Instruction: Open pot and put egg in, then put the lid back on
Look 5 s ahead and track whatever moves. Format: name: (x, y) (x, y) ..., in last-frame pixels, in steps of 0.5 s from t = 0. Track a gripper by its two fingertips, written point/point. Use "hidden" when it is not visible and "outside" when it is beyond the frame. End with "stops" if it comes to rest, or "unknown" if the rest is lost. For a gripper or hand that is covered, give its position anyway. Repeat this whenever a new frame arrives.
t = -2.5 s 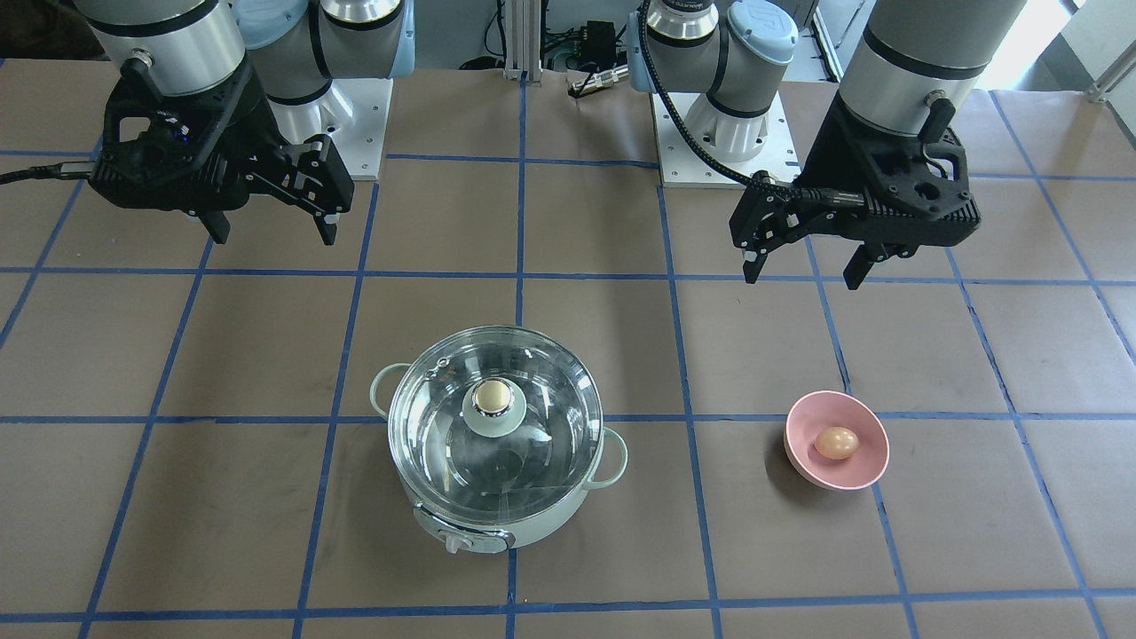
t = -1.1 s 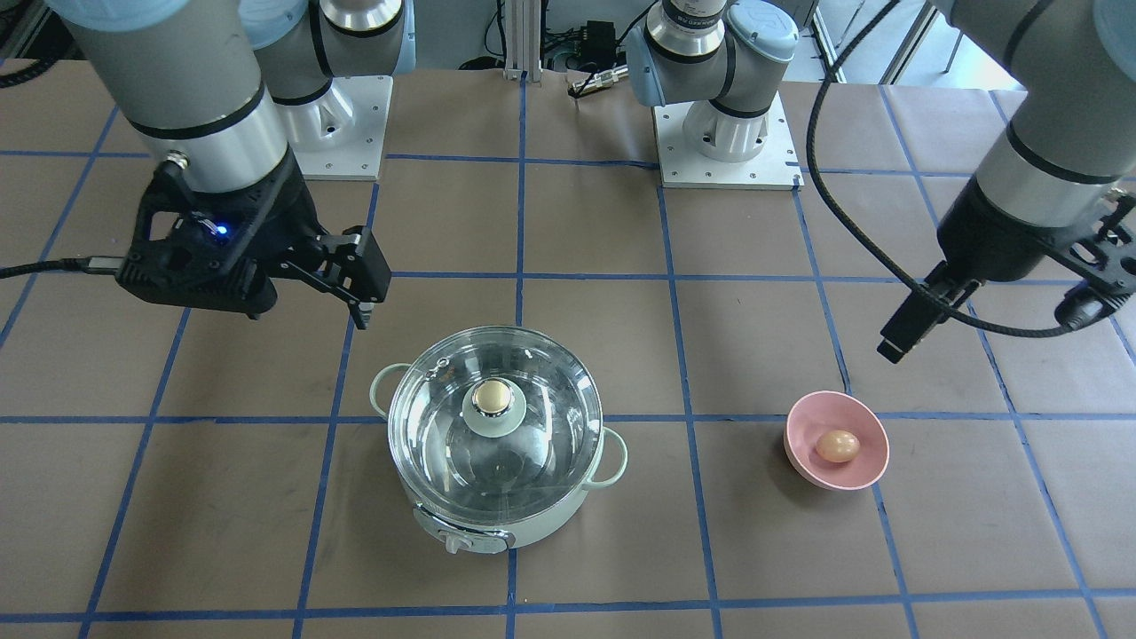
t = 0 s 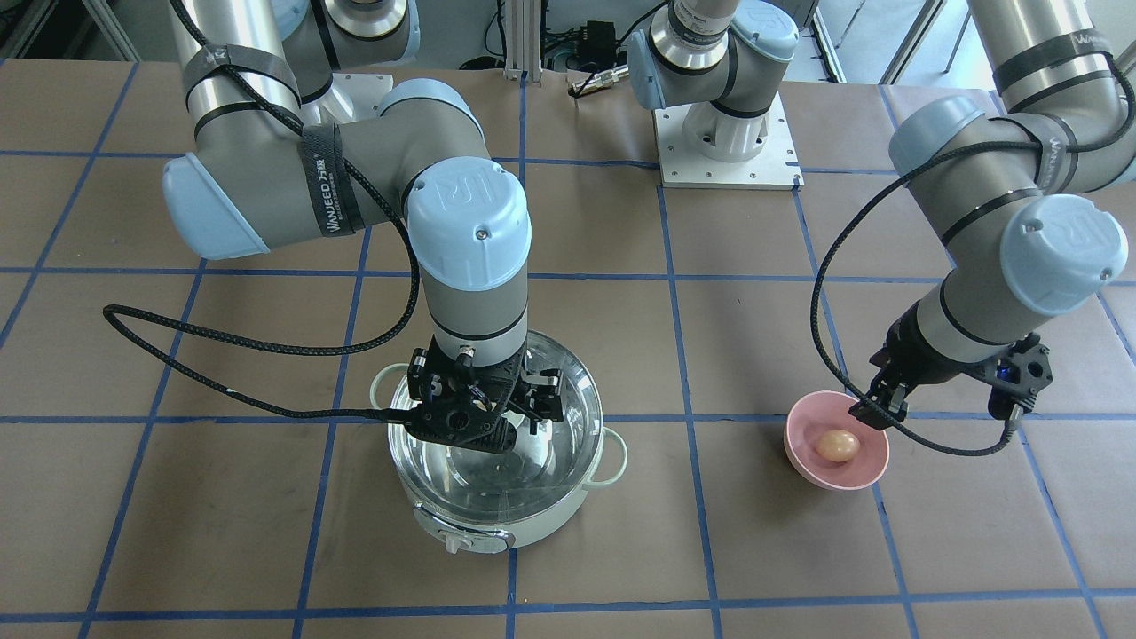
glass pot lid: (495, 419) (495, 419) (483, 413) (435, 391) (351, 341) (238, 270) (233, 263) (229, 257) stops
brown egg: (836, 444) (836, 444) (836, 444) (836, 444) (835, 442) (834, 438) (836, 440) (837, 441) (839, 442) (842, 441) (850, 421)
robot's left gripper: (877, 365)/(859, 414) (858, 376)/(841, 418) (847, 384)/(831, 426) (845, 393)/(830, 436) (842, 404)/(828, 447) (841, 413)/(827, 455) (837, 413)/(823, 456) (831, 415)/(816, 457) (826, 423)/(816, 450) (837, 421)/(827, 450) (858, 409)/(852, 440)
robot's right gripper: (528, 427)/(449, 413) (520, 418)/(460, 408) (511, 413)/(470, 407) (483, 388)/(438, 383) (336, 325)/(284, 319) (247, 245)/(193, 242) (234, 229)/(180, 226) stops

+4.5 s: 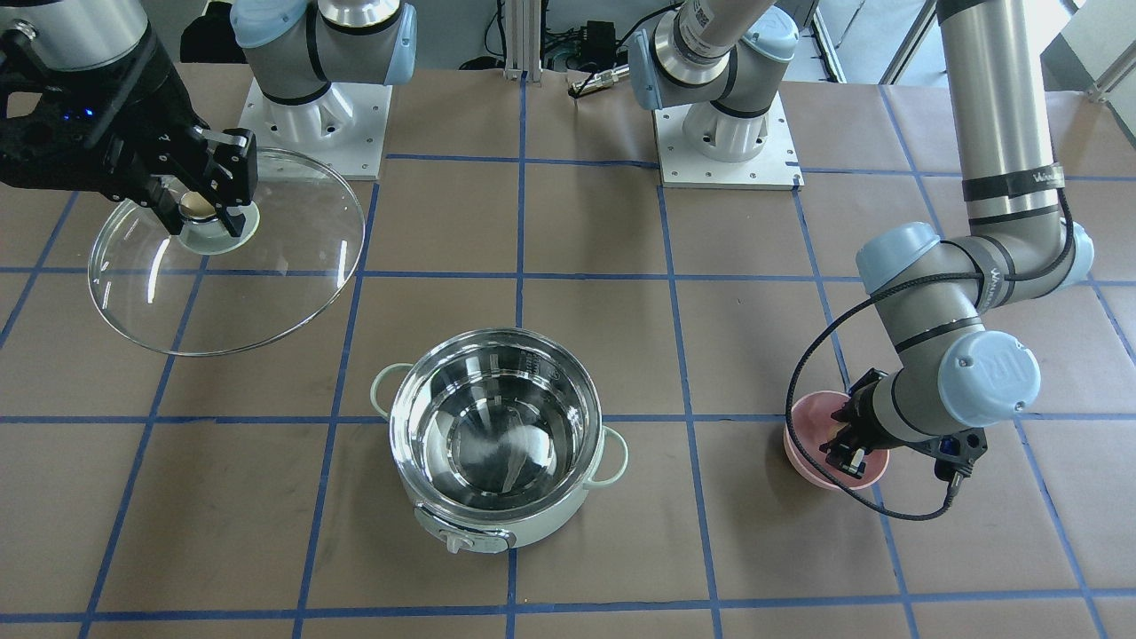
glass pot lid: (225, 252) (227, 252) (228, 252) (228, 252) (229, 252) (229, 252) (229, 252) (229, 252) (229, 252) (231, 257) (307, 313)
brown egg: (841, 442) (850, 422) (792, 403) (670, 385) (550, 368) (537, 389) (524, 411) (511, 431) (511, 434) (502, 442) (502, 440)
robot's left gripper: (836, 421)/(826, 450) (858, 410)/(852, 441) (766, 386)/(757, 418) (628, 355)/(613, 383) (541, 356)/(521, 381) (517, 390)/(496, 414) (503, 412)/(483, 436) (503, 420)/(484, 444) (504, 419)/(484, 446) (507, 400)/(473, 439) (564, 362)/(513, 406)
robot's right gripper: (236, 229)/(183, 226) (237, 229)/(184, 226) (238, 229)/(184, 226) (239, 229)/(185, 226) (239, 229)/(185, 226) (239, 229)/(185, 226) (239, 229)/(185, 226) (239, 229)/(185, 226) (239, 229)/(185, 226) (237, 232)/(184, 229) (248, 272)/(195, 269)

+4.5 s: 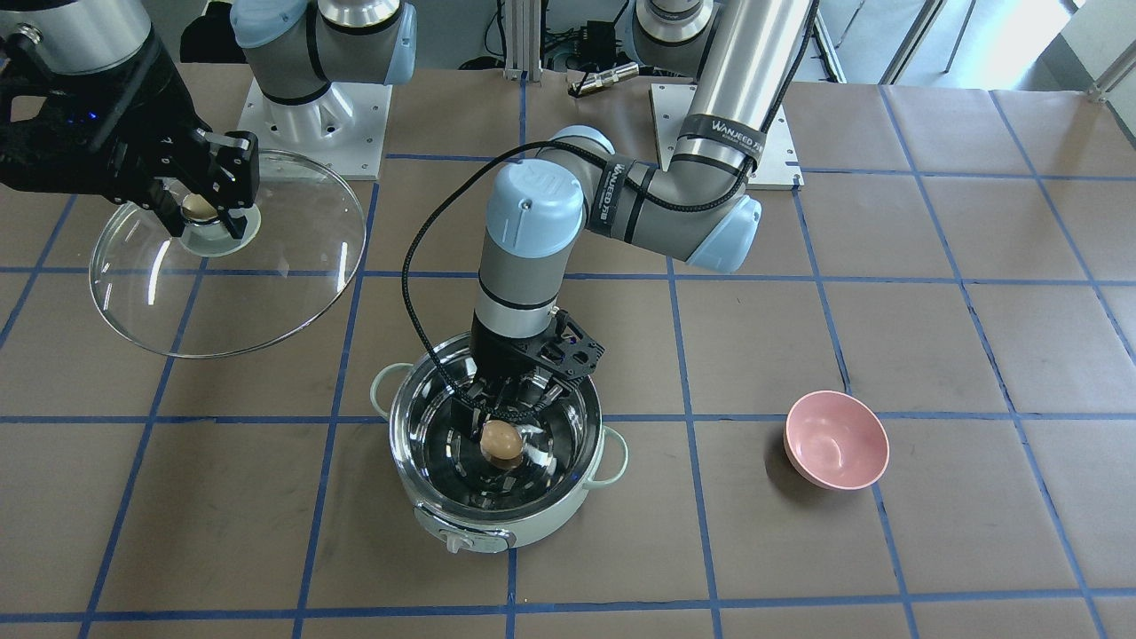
glass pot lid: (227, 254) (304, 310) (380, 367) (436, 400) (473, 410) (491, 416) stops
robot's left gripper: (507, 401)/(473, 440) (558, 364)/(508, 407) (748, 327)/(687, 365) (848, 285)/(773, 315) (837, 265)/(760, 287) (811, 264)/(728, 267) (815, 249)/(733, 251) (819, 249)/(737, 251) (827, 252)/(744, 251) (817, 251)/(734, 250) (806, 253)/(724, 250)
robot's right gripper: (238, 232)/(184, 229) (247, 269)/(193, 266) (365, 347)/(316, 344) (487, 393)/(442, 389) (505, 404)/(462, 400) (507, 407)/(466, 403) (511, 408)/(469, 404) (515, 409)/(473, 406) (514, 411)/(472, 409) (513, 412)/(472, 411) (516, 418)/(474, 418)

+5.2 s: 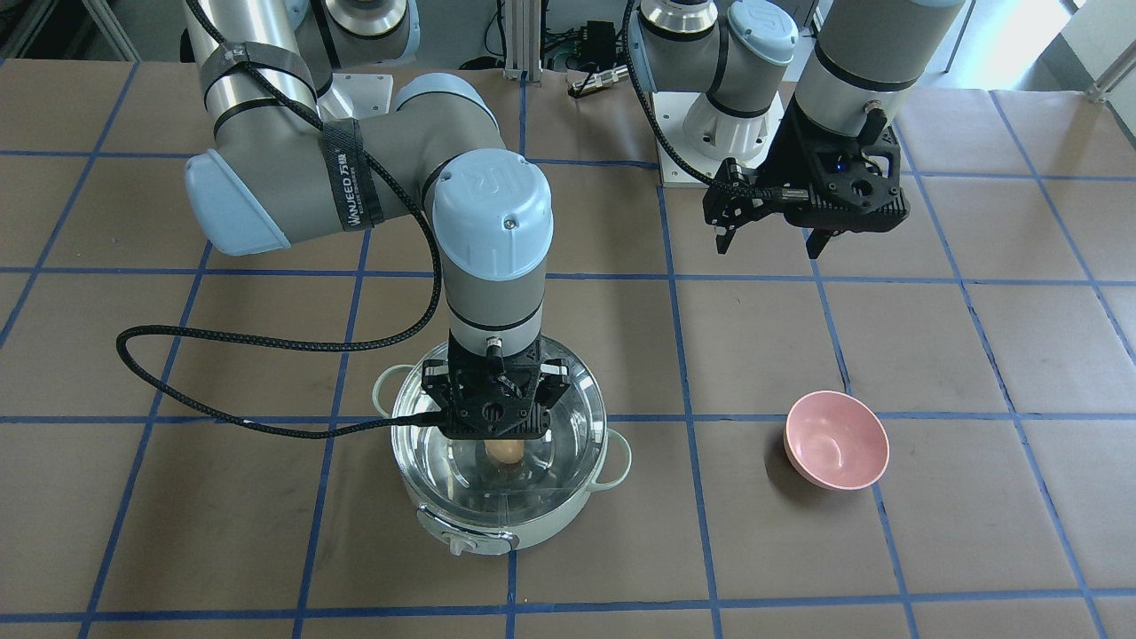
robot's right gripper: (516, 419)/(475, 418) (528, 412)/(457, 410) (510, 381)/(423, 379) (376, 315)/(278, 313) (297, 236)/(199, 236) (296, 227)/(198, 228) (298, 226)/(201, 226) (296, 226)/(199, 226) (298, 225)/(201, 225) stops

